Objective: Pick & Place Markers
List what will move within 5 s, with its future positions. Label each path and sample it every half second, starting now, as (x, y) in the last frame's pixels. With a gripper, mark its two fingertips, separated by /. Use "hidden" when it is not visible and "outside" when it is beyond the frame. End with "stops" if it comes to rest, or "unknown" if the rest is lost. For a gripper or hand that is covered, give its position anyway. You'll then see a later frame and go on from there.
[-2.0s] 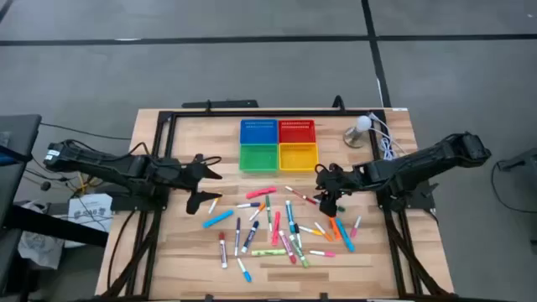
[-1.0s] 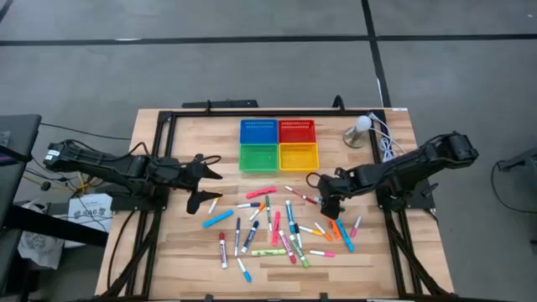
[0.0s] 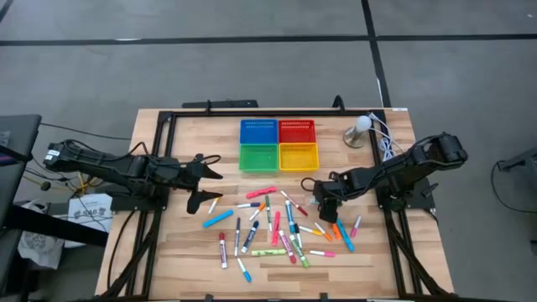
black-capped thick marker: (325, 205) (325, 202) (311, 181) (293, 156) (290, 135) (297, 118) (292, 122) (292, 129) (296, 133) stops
robot's right gripper: (323, 206)/(324, 199) (322, 202)/(323, 199) (306, 198)/(307, 196) (284, 161)/(285, 158) (285, 144)/(286, 141) (294, 119)/(295, 116) (289, 126)/(290, 123) (289, 132)/(290, 129) (290, 132)/(292, 126) (291, 131)/(294, 124) (290, 147)/(292, 141)

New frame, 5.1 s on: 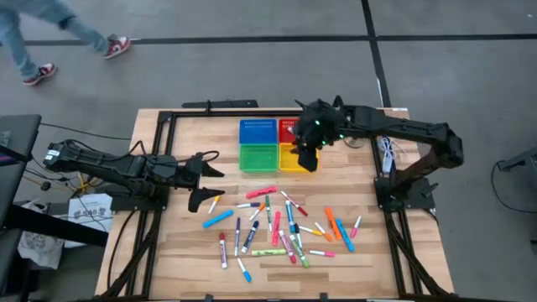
robot's left gripper: (225, 176)/(225, 192) (214, 201)/(213, 212) (220, 200)/(223, 206) (241, 209)/(246, 216) (244, 220)/(240, 233) (255, 225)/(255, 240) (267, 219)/(270, 232) (259, 231)/(264, 244) (249, 232)/(256, 243) stops
robot's right gripper: (291, 153)/(292, 146) (300, 171)/(302, 164) (296, 172)/(298, 166) (296, 175)/(298, 168) (299, 202)/(300, 195) (303, 206)/(306, 199) (308, 214)/(310, 206) (313, 210)/(315, 203) (312, 207)/(314, 199) stops

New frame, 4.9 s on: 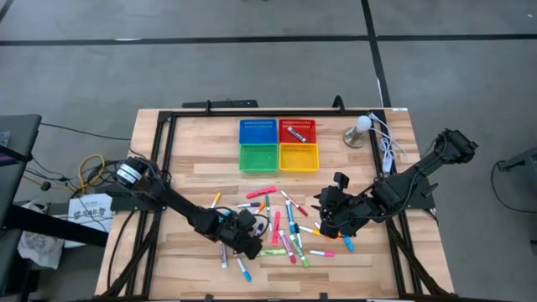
thick dark blue marker: (250, 237) (252, 237) (252, 237) (252, 236) (251, 235) (256, 218) (261, 201) (267, 190) (273, 185) (276, 180) (277, 179)
robot's left gripper: (253, 231)/(261, 242) (252, 230)/(260, 242) (251, 230)/(257, 240) (252, 232)/(255, 237) (254, 237)/(255, 240) (257, 233)/(259, 236) (265, 202)/(266, 205) (268, 182)/(270, 186) (277, 183)/(278, 186) (280, 173)/(280, 177) (281, 175)/(281, 179)
robot's right gripper: (312, 206)/(314, 198) (312, 206)/(314, 198) (312, 206)/(314, 198) (312, 206)/(314, 198) (312, 206)/(314, 198) (312, 206)/(314, 198) (301, 210)/(303, 203) (284, 213)/(284, 204) (278, 207)/(277, 192) (272, 198)/(272, 185) (261, 201)/(261, 188)

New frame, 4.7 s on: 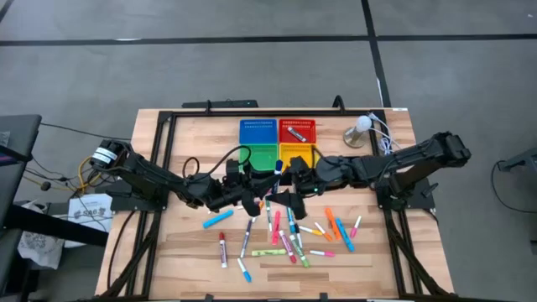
thick dark blue marker: (277, 177) (277, 180) (278, 182) (279, 185) (279, 185) (283, 165) (289, 138) (295, 126) (296, 132) (295, 136) (294, 136)
robot's left gripper: (280, 173)/(280, 176) (281, 175)/(281, 179) (281, 177)/(281, 181) (282, 180)/(282, 185) (278, 177)/(277, 190) (254, 175)/(255, 187) (243, 164)/(247, 175) (232, 139)/(239, 146) (238, 137)/(245, 143) (239, 136)/(246, 142) (246, 151)/(250, 158)
robot's right gripper: (265, 199)/(266, 186) (261, 200)/(262, 187) (263, 199)/(263, 196) (264, 201)/(264, 198) (264, 201)/(264, 198) (265, 189)/(265, 187) (281, 143)/(282, 141) (296, 130)/(297, 128) (302, 133)/(304, 129) (305, 137)/(309, 130) (303, 124)/(308, 118)

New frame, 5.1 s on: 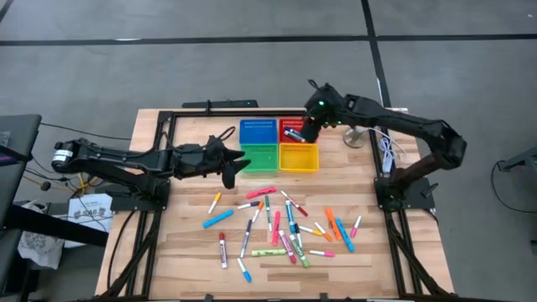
robot's left gripper: (246, 154)/(250, 161) (248, 165)/(250, 173) (235, 202)/(233, 209) (231, 210)/(229, 217) stops
robot's right gripper: (304, 123)/(309, 117) (305, 163)/(309, 158) (286, 205)/(290, 202) (283, 213)/(287, 211) (285, 215)/(288, 213) (284, 216)/(289, 213) (285, 216)/(295, 211) stops

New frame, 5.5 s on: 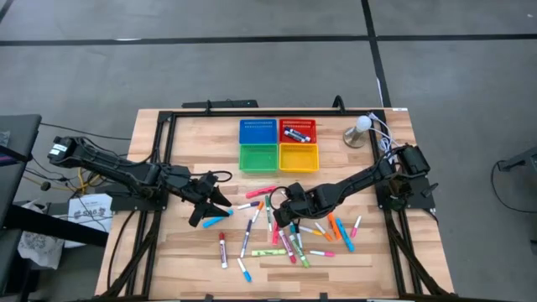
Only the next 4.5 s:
thick teal marker: (290, 216) (290, 216) (290, 216) (291, 218) (291, 220) (289, 207) (286, 181) (284, 154) (295, 128) (301, 126)
thin black marker: (299, 236) (299, 236) (299, 236) (300, 235) (305, 234) (310, 232) stops
robot's left gripper: (232, 207)/(229, 215) (232, 207)/(229, 215) (232, 206)/(229, 215) (231, 206)/(228, 214) (231, 205)/(228, 214) (231, 205)/(229, 213) (231, 198)/(229, 205) (233, 177)/(234, 184) (231, 161)/(235, 167) (230, 155)/(234, 161)
robot's right gripper: (285, 212)/(292, 209) (285, 211)/(292, 208) (285, 210)/(292, 207) (283, 218)/(289, 214) (287, 215)/(290, 214) (282, 211)/(285, 210) (280, 194)/(283, 191) (272, 154)/(274, 151) (286, 125)/(287, 122) (290, 122)/(292, 120)

